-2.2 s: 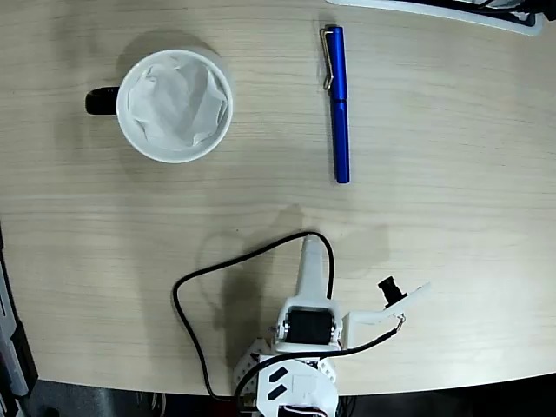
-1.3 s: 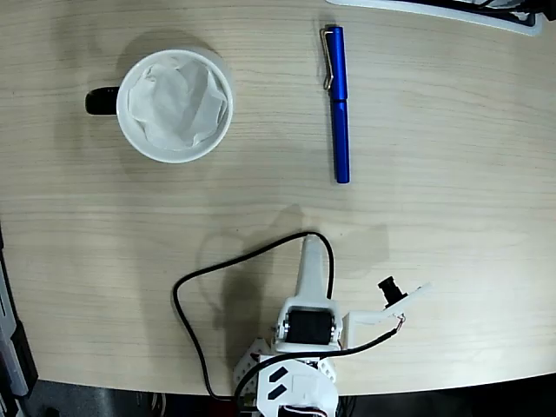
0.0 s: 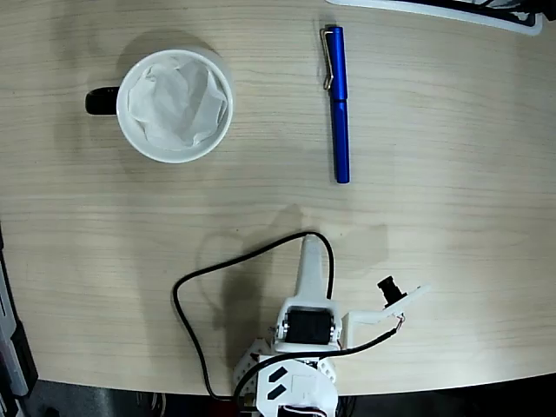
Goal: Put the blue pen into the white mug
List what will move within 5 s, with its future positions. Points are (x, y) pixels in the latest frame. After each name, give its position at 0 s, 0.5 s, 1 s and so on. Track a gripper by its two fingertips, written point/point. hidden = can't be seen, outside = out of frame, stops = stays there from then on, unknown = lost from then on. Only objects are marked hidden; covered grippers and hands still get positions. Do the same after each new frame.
gripper: (312, 237)/(312, 237) (317, 243)/(317, 243) (342, 241)/(344, 239) (382, 190)/(379, 186) (398, 102)/(385, 95) (353, 83)/(336, 78) (344, 80)/(323, 74) (350, 79)/(311, 68) (359, 72)/(320, 60) (354, 59)/(311, 58) (353, 48)/(314, 63)

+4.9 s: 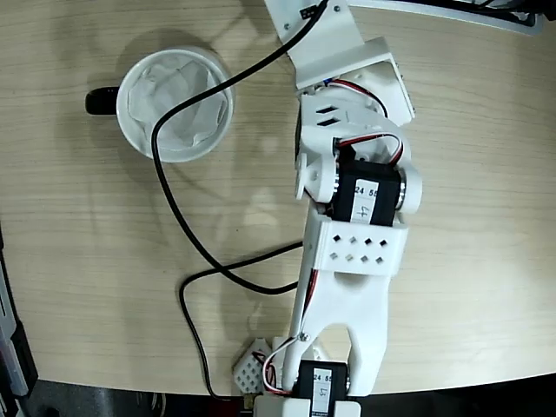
blue pen: (343, 103) (343, 103) hidden hidden hidden hidden (261, 86) (182, 125) (168, 142) (176, 145) (178, 148)
gripper: (356, 47)/(315, 61) (335, 56)/(302, 70) (331, 53)/(323, 57) (340, 28)/(331, 27) (354, 14)/(343, 13) (342, 35)/(329, 34) (268, 94)/(252, 96) (178, 164)/(163, 168) (183, 162)/(170, 166) (176, 163)/(150, 172) (202, 195)/(179, 207)

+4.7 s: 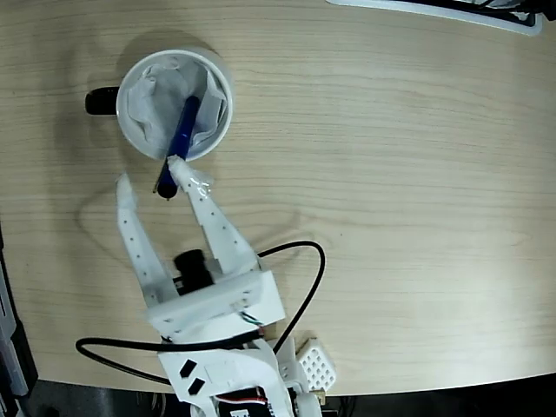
gripper: (173, 170)/(135, 184) (263, 215)/(263, 215) (362, 216)/(362, 216) (339, 224)/(339, 224) (310, 236)/(310, 236) (305, 242)/(305, 242) stops

